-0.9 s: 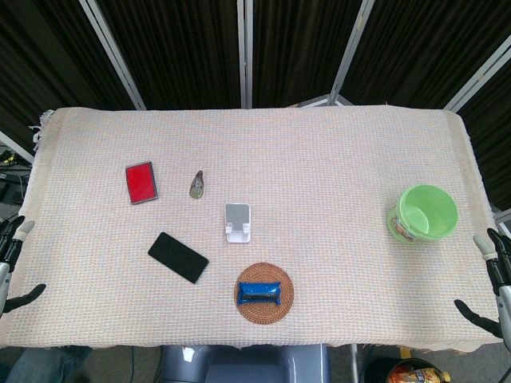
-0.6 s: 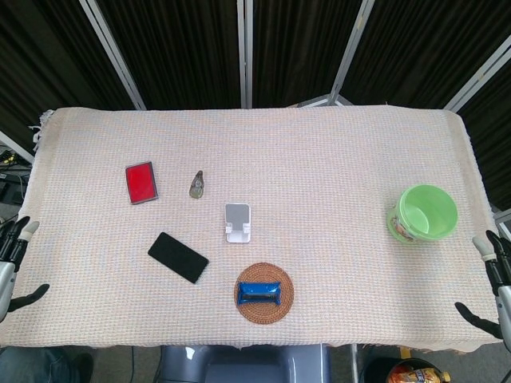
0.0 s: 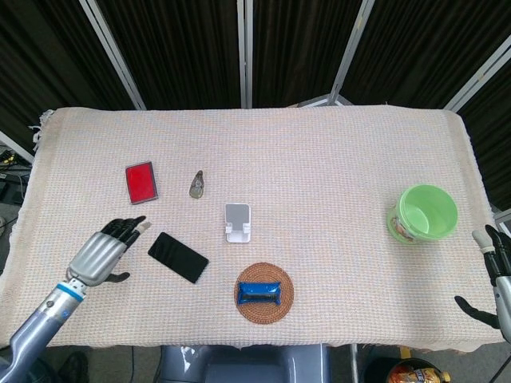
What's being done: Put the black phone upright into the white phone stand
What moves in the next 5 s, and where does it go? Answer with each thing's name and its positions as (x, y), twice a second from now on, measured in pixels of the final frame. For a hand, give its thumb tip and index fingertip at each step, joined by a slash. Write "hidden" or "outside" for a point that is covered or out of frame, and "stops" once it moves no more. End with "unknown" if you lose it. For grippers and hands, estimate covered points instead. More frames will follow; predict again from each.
black phone: (178, 257) (178, 257) (178, 257) (176, 255) (191, 225) (229, 199) (235, 207) stops
left robot hand: (129, 274)/(150, 223) (156, 276)/(183, 234) (168, 275)/(195, 243) (168, 272)/(194, 243) (183, 238)/(213, 223) (212, 203)/(248, 207) (217, 206)/(252, 209) (218, 202)/(252, 206) (220, 203)/(257, 209) (224, 203)/(274, 215) (219, 195)/(273, 212)
right robot hand: (455, 297)/(473, 231) (458, 295)/(476, 230) (460, 294)/(478, 230) (461, 295)/(481, 231) (467, 294)/(489, 230) (475, 292)/(501, 226) (483, 292)/(509, 228) (485, 292)/(509, 228) stops

